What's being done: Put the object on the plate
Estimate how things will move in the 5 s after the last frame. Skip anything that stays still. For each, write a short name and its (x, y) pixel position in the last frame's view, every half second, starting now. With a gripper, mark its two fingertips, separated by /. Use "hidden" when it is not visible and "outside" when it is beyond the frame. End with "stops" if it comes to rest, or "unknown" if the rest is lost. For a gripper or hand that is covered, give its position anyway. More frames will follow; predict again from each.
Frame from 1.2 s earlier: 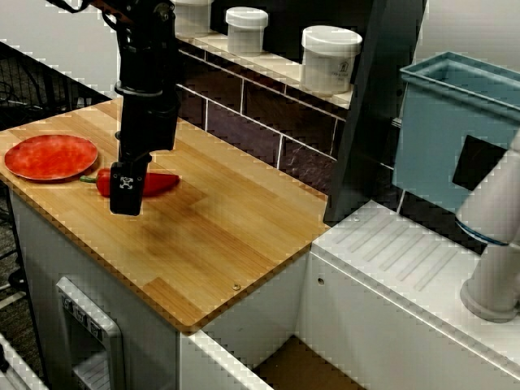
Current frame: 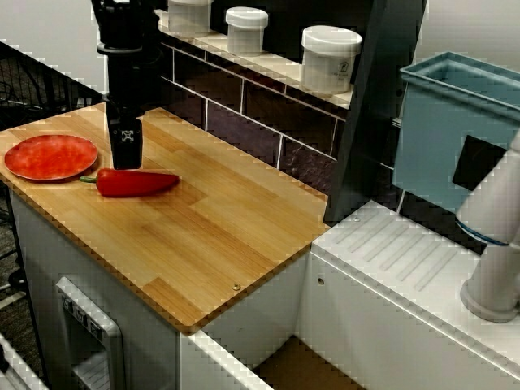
red chili pepper: (133, 183) (133, 183) (133, 183) (131, 184) (108, 161) (81, 131) (62, 115) (55, 120) (49, 125) (50, 140) (50, 149)
black robot gripper: (128, 167)/(120, 149) (138, 179)/(125, 161) (141, 189)/(128, 170) (137, 196)/(129, 181) (115, 173)/(108, 160) (89, 142)/(81, 130) (70, 126)/(62, 114) (63, 131)/(56, 119) (56, 136)/(50, 124) (57, 152)/(49, 139) (56, 160)/(48, 145)

